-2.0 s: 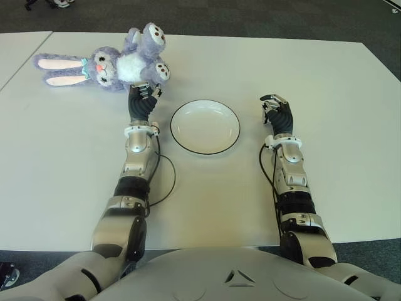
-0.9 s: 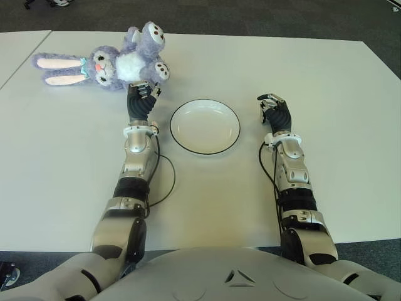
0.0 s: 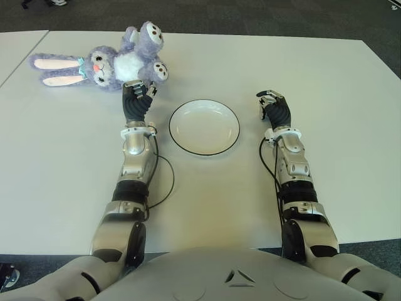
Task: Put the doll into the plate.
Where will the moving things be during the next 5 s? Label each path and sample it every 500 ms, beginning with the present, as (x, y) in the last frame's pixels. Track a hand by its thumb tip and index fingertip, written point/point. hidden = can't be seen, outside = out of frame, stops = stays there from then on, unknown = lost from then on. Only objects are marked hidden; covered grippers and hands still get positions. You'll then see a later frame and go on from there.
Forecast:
purple plush bunny: (111, 65) (105, 65) (93, 67) (92, 66) (98, 65) (103, 64) (105, 63) stops
white plate with black rim: (204, 127) (201, 129) (194, 129) (194, 129) (199, 129) (203, 129) (205, 129) stops
left robot hand: (153, 83)/(140, 95) (143, 78)/(130, 93) (132, 75)/(116, 93) (120, 75)/(106, 93) (108, 77)/(98, 92) (99, 77)/(91, 91) (100, 73)/(94, 74) (103, 69)/(98, 55) (106, 66)/(102, 40) (110, 67)/(104, 42) (113, 68)/(107, 44)
right robot hand: (261, 102)/(257, 95) (259, 98)/(255, 92) (256, 96)/(251, 90) (254, 95)/(249, 89) (254, 94)/(249, 88) (253, 93)/(248, 87) (252, 93)/(247, 87) stops

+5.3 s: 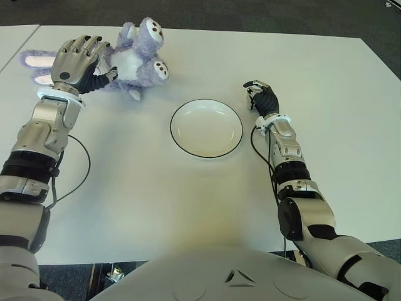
left robot hand: (115, 68)/(108, 45) (114, 71)/(110, 49) (113, 73)/(112, 53) (112, 73)/(113, 54) (113, 69)/(113, 51) (117, 67)/(114, 46) (121, 67)/(116, 42) (125, 71)/(121, 49) (125, 73)/(123, 55) (126, 71)/(124, 55) (128, 71)/(125, 56)

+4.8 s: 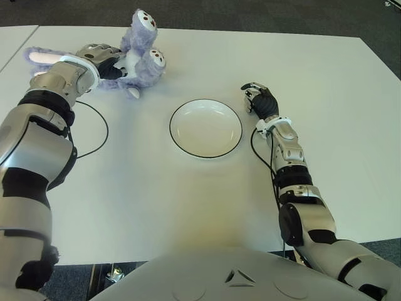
purple plush bunny: (108, 60) (110, 61) (114, 61) (118, 61) (120, 62) (126, 62) (131, 63) (135, 64) (140, 65) (145, 65) (149, 65)
white plate with black rim: (206, 129) (207, 129) (208, 129) (210, 129) (211, 129) (213, 129) stops
left robot hand: (127, 71)/(125, 56) (131, 72)/(126, 55) (136, 71)/(130, 56) (140, 71)/(134, 57) (143, 72)/(137, 58) (150, 73)/(144, 59) (151, 68)/(148, 55) (151, 61)/(150, 50) (152, 56)/(153, 45) (157, 56)/(158, 46) (161, 59)/(164, 49)

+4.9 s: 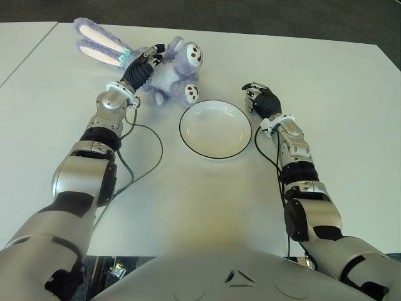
purple plush bunny: (148, 65) (149, 65) (150, 65) (151, 66) (149, 67) (145, 69) (139, 73) (134, 77) (132, 77) stops
left robot hand: (160, 57)/(163, 48) (166, 65)/(167, 54) (171, 73)/(171, 60) (174, 79)/(174, 65) (173, 79)/(172, 65) (170, 77)/(169, 65) (168, 75)/(163, 63) (164, 72)/(158, 60) (161, 70)/(155, 60) (159, 68)/(154, 60) (159, 66)/(154, 57)

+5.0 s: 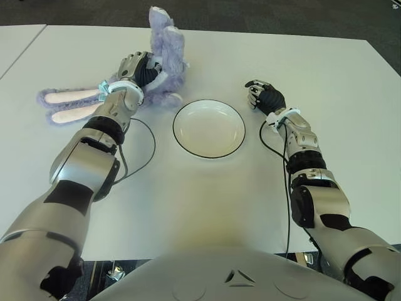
purple plush bunny: (130, 77) (135, 63) (135, 54) (139, 45) (149, 43) (161, 47) (178, 59) (194, 72) (205, 83) (211, 92) (212, 101)
left robot hand: (159, 66)/(154, 57) (156, 43)/(147, 34) (154, 29)/(143, 19) (160, 20)/(147, 7) (171, 18)/(158, 4) (182, 26)/(170, 10) (198, 45)/(188, 27) (214, 63)/(209, 46) (223, 80)/(219, 64) (233, 92)/(230, 76) (234, 101)/(231, 86)

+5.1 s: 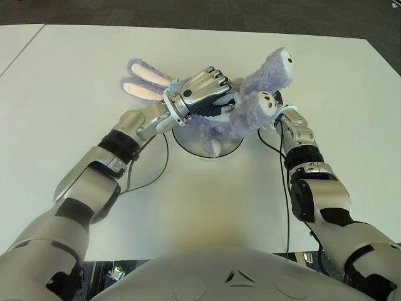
purple plush bunny: (212, 102) (212, 103) (210, 105) (208, 110) (205, 114) (202, 117) (200, 117) (198, 114) (199, 112) stops
white plate with black rim: (209, 129) (209, 129) (208, 129) (207, 132) (206, 134) (203, 138) (200, 143) stops
left robot hand: (234, 103)/(231, 88) (234, 103)/(231, 89) (232, 108)/(230, 92) (230, 112)/(229, 96) (229, 115)/(229, 99) (226, 116)/(225, 100) (222, 113)/(220, 97) (220, 106)/(218, 93) (221, 101)/(219, 84) (221, 98)/(227, 78) (219, 98)/(234, 71)

